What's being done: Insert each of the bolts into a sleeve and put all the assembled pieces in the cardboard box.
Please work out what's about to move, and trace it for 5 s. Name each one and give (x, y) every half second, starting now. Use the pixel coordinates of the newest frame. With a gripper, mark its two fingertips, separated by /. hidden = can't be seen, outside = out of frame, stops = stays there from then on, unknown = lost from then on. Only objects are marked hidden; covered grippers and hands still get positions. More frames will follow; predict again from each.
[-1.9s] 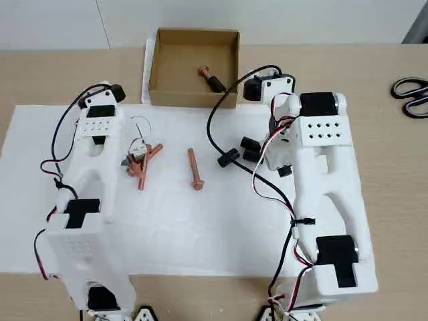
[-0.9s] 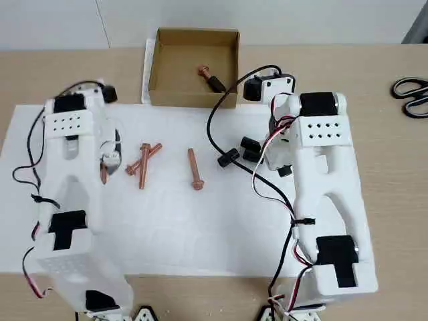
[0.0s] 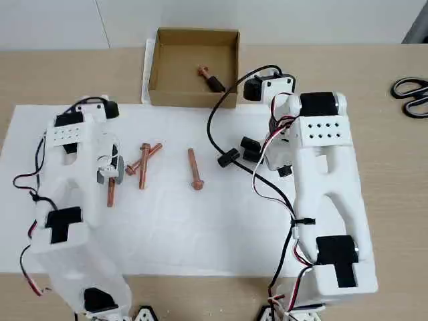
copper bolt: (112, 187) (112, 187) (112, 185) (112, 184) (106, 176) (129, 165) (173, 152) (191, 141) (203, 138) (210, 138) (211, 144)
black sleeve: (285, 169) (284, 173) (284, 173) (284, 173) hidden hidden (253, 174) (235, 174) (227, 175) (226, 176) (223, 181)
left gripper: (100, 180)/(119, 181) (100, 180)/(119, 181) (103, 177)/(118, 177) (106, 173)/(116, 173) (101, 162)/(111, 162) (125, 150)/(134, 150) (167, 140)/(178, 140) (185, 134)/(197, 134) (197, 132)/(209, 132) (204, 132)/(217, 133) (205, 140)/(218, 139)
right gripper: (276, 169)/(292, 165) (275, 173)/(291, 169) (275, 173)/(291, 169) (275, 173)/(291, 169) (281, 168)/(298, 163) (271, 171)/(287, 165) (246, 179)/(261, 171) (228, 179)/(243, 171) (221, 180)/(235, 171) (219, 181)/(233, 173) (217, 187)/(231, 178)

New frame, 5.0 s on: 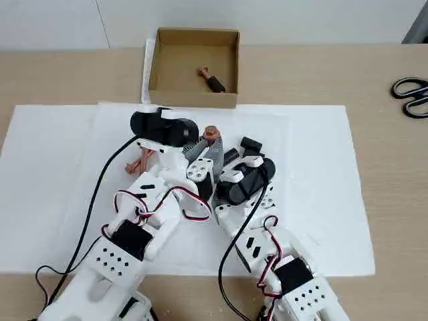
copper bolt: (211, 144) (218, 147) (216, 150) (218, 159) (221, 168) (223, 174) (223, 177) hidden hidden hidden hidden
left gripper: (205, 140)/(218, 139) (211, 143)/(225, 142) (209, 146)/(223, 144) (212, 156)/(225, 156) (214, 163)/(227, 165) (213, 163)/(229, 171) (182, 161)/(205, 172) (113, 157)/(146, 159) (78, 159)/(115, 156) (75, 165)/(112, 161) (76, 168)/(113, 164)
right gripper: (217, 187)/(231, 178) (217, 187)/(231, 178) (216, 187)/(230, 179) (217, 186)/(231, 177) (218, 185)/(232, 176) (218, 183)/(232, 175) (225, 174)/(239, 166) (242, 151)/(257, 144) (235, 76)/(249, 70) (216, 44)/(230, 38) (213, 49)/(229, 42)

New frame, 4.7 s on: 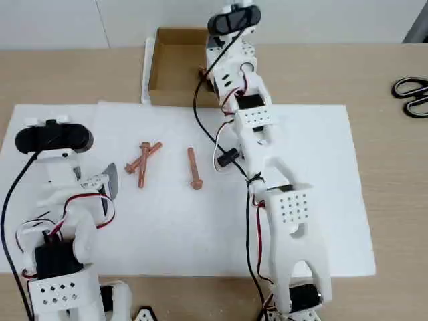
assembled copper bolt with black sleeve: (212, 80) (207, 83) (203, 86) stops
black sleeve: (228, 158) (228, 158) (228, 158) (228, 158) (228, 158) (228, 158) (228, 158) (228, 158) (228, 158) (229, 157) (245, 138)
right gripper: (209, 51)/(223, 45) (215, 47)/(233, 40) (221, 42)/(243, 34) (233, 41)/(257, 36) (228, 85)/(251, 85) (222, 130)/(245, 135) (219, 146)/(240, 157) (217, 144)/(235, 161) (221, 149)/(234, 165) (224, 151)/(234, 163) (239, 133)/(250, 144)

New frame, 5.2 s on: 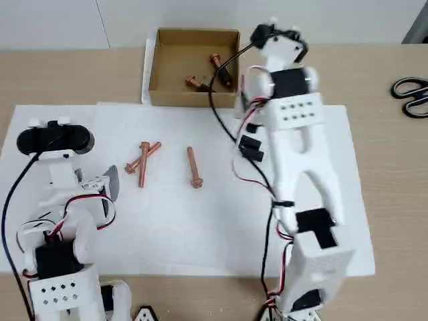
black sleeve: (255, 126) (262, 148) (269, 169) (276, 191) (276, 192) (277, 192) (278, 188) (281, 174) stops
left gripper: (78, 171)/(114, 167) (78, 171)/(114, 167) (78, 171)/(114, 167) (78, 171)/(114, 167) (78, 171)/(114, 167) (78, 171)/(114, 167) (78, 170)/(114, 166) (79, 165)/(116, 163) (129, 146)/(157, 146) (136, 151)/(157, 152) (136, 151)/(156, 151)
right gripper: (249, 120)/(261, 131) (255, 143)/(268, 150) (262, 166)/(276, 168) (269, 189)/(284, 187) (269, 190)/(284, 187) (270, 190)/(285, 187) (270, 186)/(285, 183) (272, 175)/(288, 170) stops

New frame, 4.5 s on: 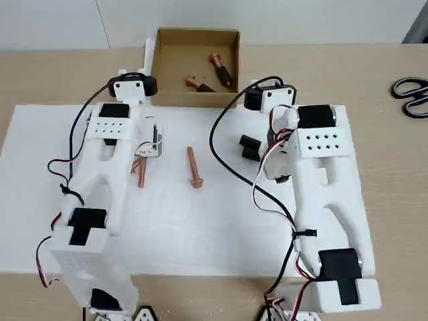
black sleeve: (282, 176) (282, 176) (282, 176) (282, 176) (283, 176) hidden (298, 167) hidden (249, 176) (239, 181) (229, 185)
copper bolt: (143, 165) (143, 165) (143, 165) (143, 165) (142, 161) (146, 151) (169, 127) (183, 107) (193, 99) (192, 128) (214, 142)
left gripper: (136, 151)/(157, 152) (136, 151)/(156, 151) (137, 152)/(154, 152) (139, 154)/(150, 155) (138, 150)/(147, 151) (142, 139)/(152, 140) (164, 117)/(175, 118) (177, 102)/(189, 102) (188, 100)/(201, 99) (187, 128)/(199, 129) (209, 144)/(221, 145)
right gripper: (274, 177)/(290, 172) (274, 177)/(290, 172) (274, 177)/(290, 172) (274, 177)/(290, 172) (274, 177)/(290, 172) (279, 171)/(295, 166) (287, 172)/(304, 166) (258, 179)/(274, 171) (242, 182)/(257, 174) (231, 187)/(246, 178) (223, 191)/(237, 182)

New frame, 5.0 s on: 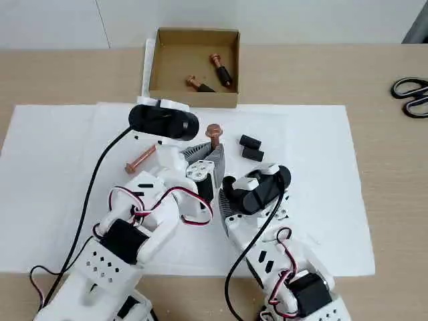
copper bolt: (214, 142) (215, 140) (216, 137) (220, 145) (223, 152) (224, 163) (225, 174) (227, 182) (227, 187) hidden hidden
left gripper: (209, 144)/(221, 145) (210, 140)/(222, 142) (211, 137)/(223, 139) (214, 145)/(226, 147) (218, 154)/(229, 156) (219, 164)/(230, 166) (219, 174)/(231, 177) (219, 181)/(234, 186) (205, 175)/(229, 191) (181, 172)/(210, 187) (154, 170)/(186, 180)
right gripper: (223, 191)/(237, 182) (222, 192)/(236, 182) (222, 192)/(236, 183) (222, 192)/(236, 183) (221, 193)/(235, 183) (221, 193)/(235, 183) (221, 193)/(235, 183) (222, 193)/(236, 183) (222, 193)/(236, 183) (223, 150)/(238, 141) (226, 96)/(240, 88)

